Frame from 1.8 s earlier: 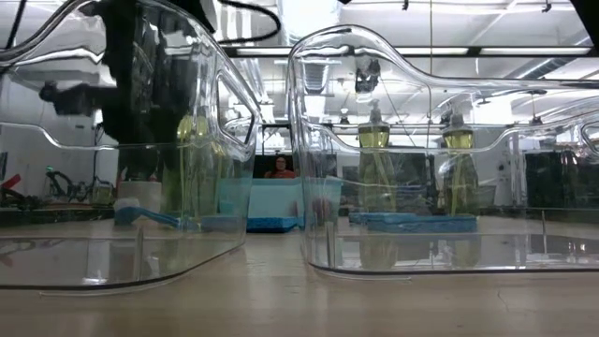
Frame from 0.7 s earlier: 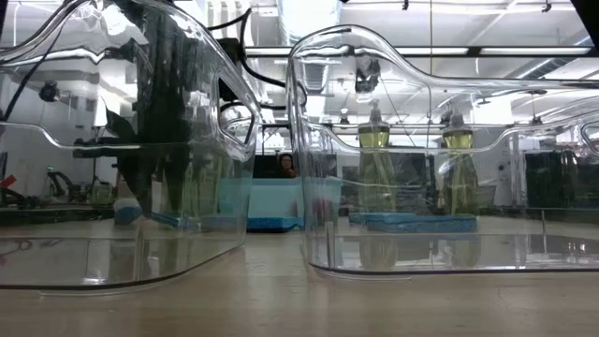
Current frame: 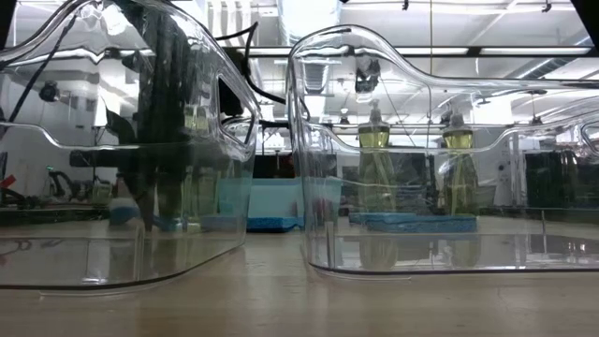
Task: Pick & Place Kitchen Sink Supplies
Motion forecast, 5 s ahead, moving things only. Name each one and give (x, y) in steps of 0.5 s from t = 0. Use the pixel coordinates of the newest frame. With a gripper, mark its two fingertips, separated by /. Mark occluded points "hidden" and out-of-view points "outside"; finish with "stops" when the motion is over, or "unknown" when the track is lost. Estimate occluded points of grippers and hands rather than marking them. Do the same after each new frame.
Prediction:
blue dish brush: (144, 216) (132, 210) (127, 166) (162, 77) hidden hidden hidden hidden hidden hidden (289, 33)
robot's left gripper: (169, 210)/(157, 212) (164, 193)/(153, 195) (166, 133)/(156, 131) (190, 42)/(185, 36) outside outside outside outside outside outside outside
robot's right gripper: outside outside outside outside outside outside outside outside outside outside (263, 38)/(266, 43)

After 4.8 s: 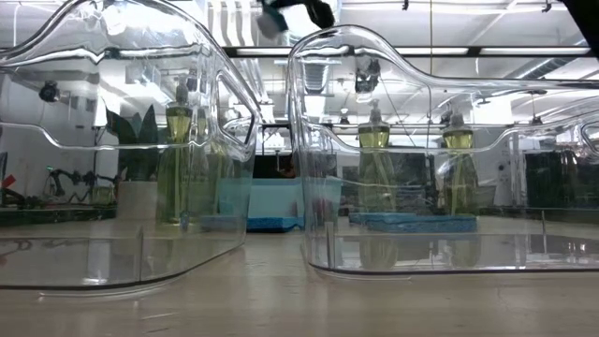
blue dish brush: (288, 9) (290, 68) (291, 127) (290, 173) hidden hidden hidden hidden hidden hidden hidden
robot's right gripper: (252, 13)/(255, 18) (268, 67)/(272, 71) (270, 124)/(274, 127) (275, 168)/(280, 170) (276, 175)/(284, 178) (262, 143)/(273, 150) (268, 86)/(274, 91) (289, 36)/(289, 36) (298, 16)/(298, 16) (314, 5)/(314, 5) (354, 47)/(354, 47)

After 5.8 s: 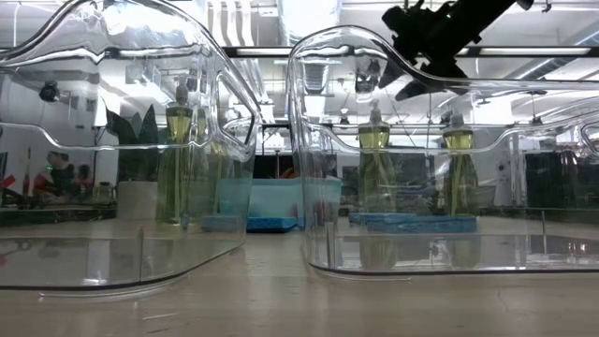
robot's right gripper: (365, 86)/(382, 95) (387, 87)/(408, 96) (435, 107)/(464, 112) (448, 122)/(478, 123) (451, 128)/(481, 129) (450, 127)/(476, 129) (437, 136)/(461, 138) (439, 140)/(463, 141) (439, 141)/(467, 144) (444, 140)/(476, 141) (443, 139)/(472, 140)

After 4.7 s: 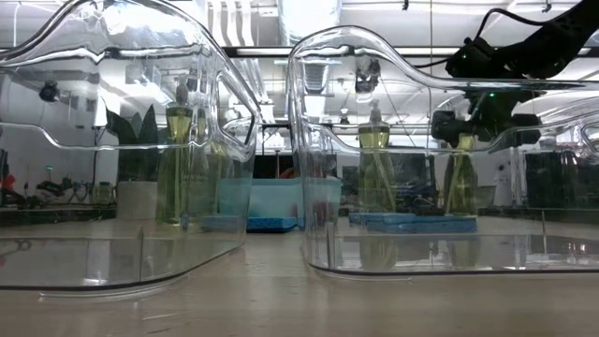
robot's right gripper: (443, 139)/(474, 140) (445, 139)/(470, 140) (445, 143)/(457, 144) (425, 144)/(427, 145) (410, 132)/(412, 133) (393, 47)/(399, 67) (400, 25)/(414, 44) (407, 38)/(431, 49) (422, 79)/(448, 81) (428, 100)/(455, 102) (433, 112)/(462, 111)

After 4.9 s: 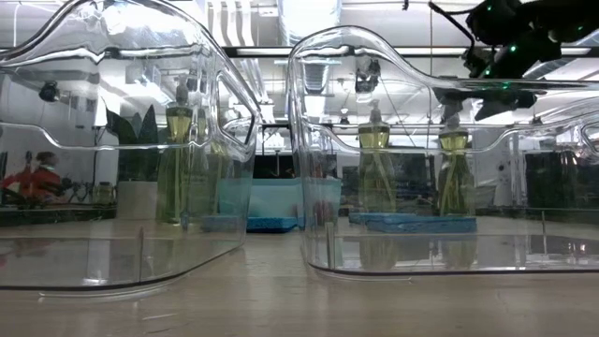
robot's right gripper: (433, 111)/(462, 110) (434, 113)/(462, 112) (436, 115)/(465, 113) (438, 118)/(466, 114) (439, 118)/(462, 115) (443, 116)/(454, 115) (442, 99)/(463, 100) (434, 102)/(457, 111) (425, 94)/(443, 107) (417, 93)/(436, 106) (438, 104)/(461, 106)

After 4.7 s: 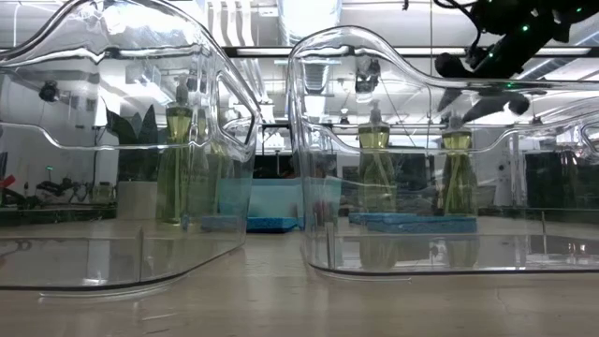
robot's right gripper: (427, 104)/(448, 112) (440, 111)/(465, 109) (441, 112)/(466, 109) (442, 112)/(466, 110) (441, 112)/(464, 111) (441, 115)/(469, 114) (437, 111)/(463, 114) (427, 111)/(449, 116) (416, 109)/(437, 117) (420, 105)/(440, 110) (419, 119)/(444, 119)

